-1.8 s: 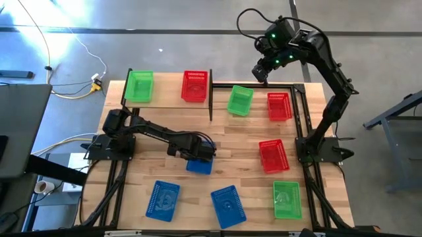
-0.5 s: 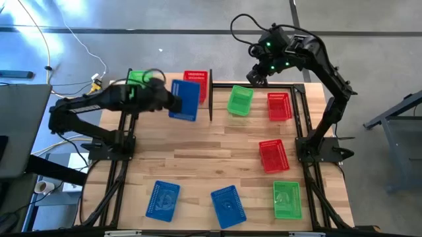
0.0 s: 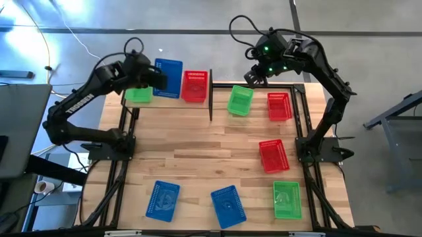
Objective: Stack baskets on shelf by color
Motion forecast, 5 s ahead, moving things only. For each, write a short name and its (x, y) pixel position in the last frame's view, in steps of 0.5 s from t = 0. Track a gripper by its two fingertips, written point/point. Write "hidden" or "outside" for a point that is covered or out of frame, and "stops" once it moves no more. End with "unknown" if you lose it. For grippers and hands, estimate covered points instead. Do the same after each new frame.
blue plastic basket: (167, 78) (166, 76) (167, 79) (168, 83) (169, 86) stops
robot's left gripper: (157, 77)/(157, 77) (157, 76)/(157, 76) (158, 81)/(158, 81) (158, 85)/(158, 85) (158, 86)/(158, 86) (156, 86)/(159, 85) (156, 82)/(159, 82) (157, 69)/(160, 70) (154, 70)/(156, 72) (154, 77)/(156, 79) (158, 83)/(159, 86)
robot's right gripper: (250, 73)/(253, 71) (250, 73)/(253, 71) (250, 74)/(253, 72) (249, 75)/(252, 73) (249, 75)/(252, 73) (249, 75)/(252, 73) (249, 75)/(252, 73) (248, 78)/(250, 76) (245, 88)/(248, 87) (242, 102)/(245, 102) (255, 113)/(258, 113)

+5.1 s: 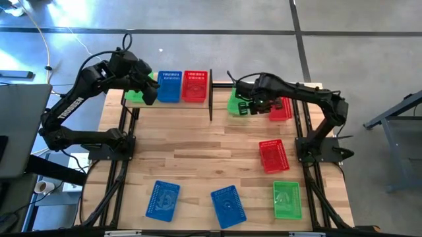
blue plastic basket: (228, 207) (228, 207) (228, 207) (228, 207) (228, 207) (228, 207) (229, 206) (227, 200) (210, 172) (199, 139) (198, 113)
robot's right gripper: (257, 113)/(260, 112) (248, 129)/(251, 128) (244, 158)/(247, 157) (244, 177)/(247, 175) (238, 190)/(243, 187) (236, 198)/(241, 194) (237, 198)/(239, 196) (233, 189)/(233, 189) (218, 163)/(218, 163) (209, 130)/(209, 130) (205, 107)/(205, 107)

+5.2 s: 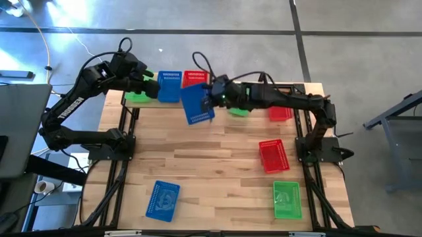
blue plastic basket: (197, 103) (198, 94) (199, 89) (199, 89) (198, 90) (196, 88) (195, 90) (184, 79) (172, 67) (166, 64) (169, 71)
robot's left gripper: (155, 87)/(160, 88) (166, 85)/(171, 87) (178, 87)/(184, 89) (184, 87)/(190, 89) (185, 87)/(190, 88) (186, 85)/(187, 86) (186, 85)/(186, 85) (174, 74)/(174, 74) (155, 56)/(155, 56) (155, 59)/(155, 59) (159, 69)/(159, 69)
robot's right gripper: (207, 95)/(207, 95) (209, 83)/(209, 83) (210, 81)/(210, 81) (211, 81)/(211, 81) (208, 83)/(208, 83) (208, 82)/(208, 82) (205, 84)/(210, 82) (209, 79)/(215, 75) (213, 85)/(219, 80) (217, 88)/(222, 84) (219, 93)/(224, 88)

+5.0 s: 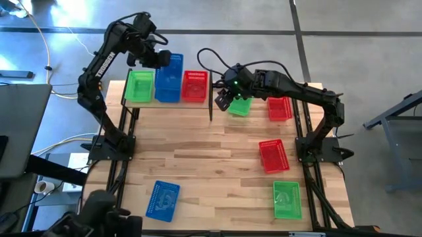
blue plastic basket: (169, 71) (171, 72) (168, 73) (158, 78) (162, 79) (164, 80) (165, 81) (167, 83) stops
robot's left gripper: (159, 69)/(159, 69) (162, 70)/(162, 70) (160, 70)/(160, 70) (147, 76)/(147, 76) (153, 77)/(153, 77) (154, 77)/(154, 77) (156, 78)/(156, 78) (157, 79)/(158, 79) (157, 77)/(159, 77) (155, 60)/(158, 60) (161, 64)/(163, 65)
robot's right gripper: (219, 93)/(224, 88) (219, 93)/(225, 88) (220, 94)/(225, 88) (221, 95)/(226, 89) (220, 96)/(225, 90) (219, 102)/(224, 96) (219, 101)/(224, 96) (219, 101)/(224, 96) (219, 101)/(224, 95) (220, 101)/(225, 96) (225, 104)/(230, 99)

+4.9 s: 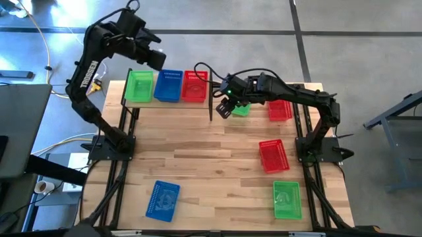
robot's left gripper: (159, 62)/(161, 63) (167, 75)/(168, 76) (167, 86)/(168, 88) stops
robot's right gripper: (223, 103)/(229, 98) (235, 114)/(242, 110) (241, 117)/(248, 114) (254, 108)/(261, 105) (264, 108)/(271, 106) (276, 99)/(283, 99) (281, 97)/(289, 96) (283, 99)/(290, 99) (283, 101)/(289, 101) (283, 103)/(290, 103) (284, 105)/(290, 104)

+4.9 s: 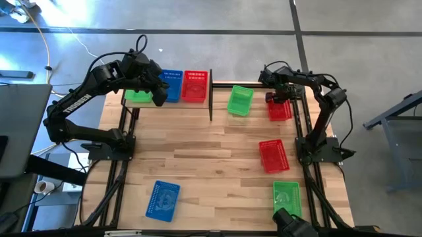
red plastic basket: (279, 107) (276, 107) (274, 104) (273, 97) (265, 87) (254, 72) (247, 58) (233, 48) (217, 52) (205, 58) (201, 62)
robot's right gripper: (284, 105)/(290, 104) (283, 106)/(287, 106) (284, 106)/(284, 106) (284, 98)/(284, 98) (276, 88)/(276, 88) (260, 72)/(260, 72) (256, 57)/(256, 57) (243, 45)/(243, 45) (222, 49)/(222, 49) (214, 58)/(214, 58) (208, 59)/(208, 59)

